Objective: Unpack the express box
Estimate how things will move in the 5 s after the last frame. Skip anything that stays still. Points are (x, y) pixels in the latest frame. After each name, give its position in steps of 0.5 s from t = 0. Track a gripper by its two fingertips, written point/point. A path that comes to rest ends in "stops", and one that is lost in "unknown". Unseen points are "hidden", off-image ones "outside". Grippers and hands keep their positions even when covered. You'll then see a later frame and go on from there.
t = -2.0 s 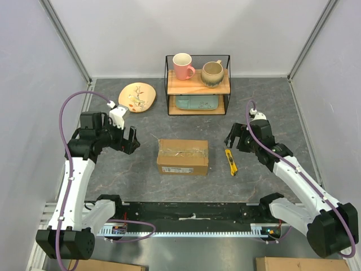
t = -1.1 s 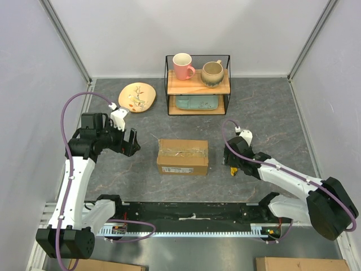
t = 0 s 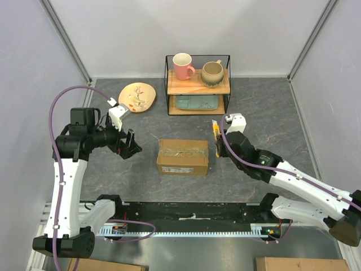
yellow utility knife: (217, 138) (182, 147) (178, 156) (175, 161) (175, 163) (176, 164) (176, 142) (168, 123) (166, 117) stops
robot's left gripper: (128, 136)/(141, 148) (142, 133)/(148, 147) (150, 138)/(151, 157) (164, 150)/(161, 165) (169, 159)/(166, 171) (169, 167)/(169, 167) (167, 151)/(167, 151) (155, 125)/(155, 125) (154, 123)/(154, 123) (154, 124)/(154, 124) (154, 127)/(154, 127)
robot's right gripper: (218, 142)/(221, 142) (184, 157)/(186, 155) (174, 164)/(176, 161) (179, 166)/(180, 163) (179, 166)/(180, 163) (179, 169)/(180, 166) (183, 158)/(197, 139) (182, 144)/(198, 128) (163, 137)/(175, 124) (156, 126)/(164, 117) (154, 122)/(156, 119)

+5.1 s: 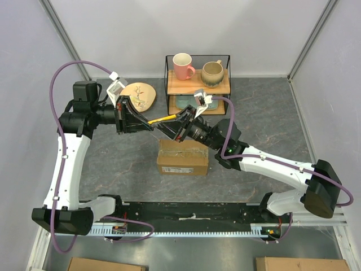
yellow utility knife: (165, 119) (168, 121) (168, 125) (169, 129) (168, 132) (169, 135) (169, 136) (169, 137) (170, 136) (171, 136) (180, 134)
robot's left gripper: (154, 127)/(154, 127) (155, 130)/(154, 136) (156, 125)/(153, 139) (161, 136)/(157, 150) (162, 141)/(160, 148) (163, 146)/(163, 146) (164, 148)/(164, 148) (164, 148)/(164, 149) (165, 148)/(165, 149) (165, 148)/(165, 148) (166, 137)/(161, 149)
robot's right gripper: (154, 122)/(154, 121) (162, 122)/(163, 121) (163, 134)/(164, 133) (163, 131)/(164, 129) (164, 137)/(165, 135) (164, 139)/(165, 137) (160, 139)/(162, 132) (160, 141)/(162, 134) (161, 140)/(162, 135) (162, 139)/(162, 138) (174, 139)/(174, 138)

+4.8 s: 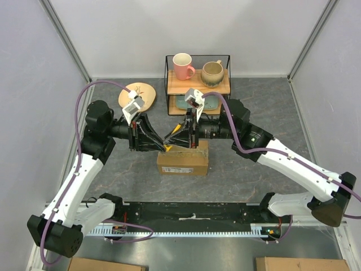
taped cardboard box: (183, 157) (183, 157) (183, 157) (183, 157) (183, 157) (183, 157) (183, 157) (183, 157) (183, 157) (182, 163) (182, 166)
yellow utility knife: (173, 136) (194, 130) (210, 127) (216, 127) (216, 126) hidden hidden hidden hidden hidden hidden
robot's left gripper: (166, 145)/(165, 148) (161, 127)/(157, 127) (188, 121)/(172, 138) (189, 65)/(179, 76) (143, 12)/(150, 44) (153, 121)/(157, 129) (154, 158)/(155, 160) (154, 169)/(155, 170) (157, 163)/(157, 163) (161, 151)/(161, 151) (166, 140)/(166, 140)
robot's right gripper: (165, 139)/(165, 138) (194, 124)/(195, 123) (201, 125)/(203, 124) (211, 127)/(212, 126) (206, 126)/(207, 125) (209, 118)/(210, 118) (206, 122)/(207, 121) (201, 123)/(202, 122) (202, 132)/(203, 131) (202, 144)/(203, 143) (206, 154)/(207, 153)

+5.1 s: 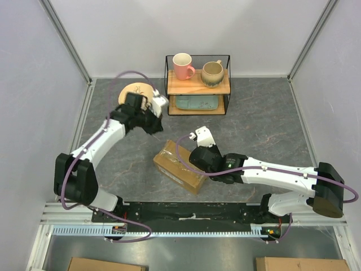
robot's left gripper: (162, 128)/(162, 129) (153, 155)/(153, 157) (155, 161)/(156, 162) (160, 146)/(160, 146) (152, 133)/(157, 141) (159, 135)/(165, 141) (163, 136)/(165, 140) (163, 137)/(165, 140) (163, 137)/(165, 140) (164, 138)/(165, 140) (165, 140)/(165, 140)
robot's right gripper: (208, 152)/(210, 152) (210, 136)/(211, 136) (208, 140)/(210, 140) (211, 145)/(212, 144) (202, 125)/(204, 124) (181, 125)/(182, 124) (174, 130)/(176, 130) (172, 131)/(173, 131) (173, 133)/(175, 133) (174, 136)/(175, 135) (176, 141)/(178, 141)

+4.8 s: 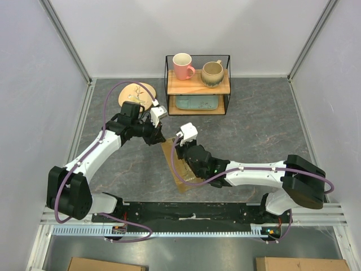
taped cardboard box: (182, 163) (181, 166) (180, 170) (179, 173) (179, 174) (179, 174) (180, 174) (180, 174) (182, 172) stops
robot's left gripper: (164, 139)/(165, 140) (166, 140)/(166, 140) (168, 142)/(168, 142) (168, 144)/(168, 144) (169, 132)/(173, 137) (182, 140)/(184, 146) (184, 143)/(184, 149) (184, 150)/(184, 150) (182, 147)/(182, 147) stops
robot's right gripper: (175, 138)/(176, 137) (177, 146)/(179, 145) (178, 154)/(179, 153) (179, 156)/(180, 156) (179, 158)/(181, 158) (177, 158)/(179, 158) (177, 158)/(178, 158) (177, 159)/(178, 158) (178, 157)/(179, 156) (180, 161)/(181, 161) (182, 168)/(184, 167)

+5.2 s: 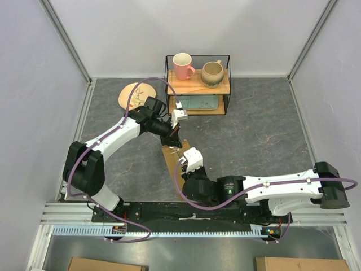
taped cardboard box: (183, 171) (184, 169) (185, 169) (185, 169) (186, 169) (186, 165) (183, 147) (182, 150) stops
yellow utility knife: hidden hidden hidden hidden hidden (207, 186) hidden (217, 167) (216, 161) (221, 146) hidden
robot's left gripper: (181, 145)/(181, 145) (181, 143)/(181, 143) (181, 143)/(181, 143) (181, 143)/(181, 143) (182, 143)/(182, 143) (181, 139)/(181, 139) (175, 124)/(175, 124) (165, 119)/(174, 133) (168, 118)/(175, 131) (182, 132)/(182, 150) (184, 128)/(184, 147)
robot's right gripper: (184, 171)/(186, 170) (189, 172)/(190, 171) (192, 176)/(193, 175) (194, 179)/(196, 178) (197, 181)/(199, 181) (200, 193)/(201, 192) (203, 199)/(204, 198) (213, 166)/(214, 166) (213, 157)/(215, 158) (220, 140)/(221, 141) (203, 128)/(204, 128)

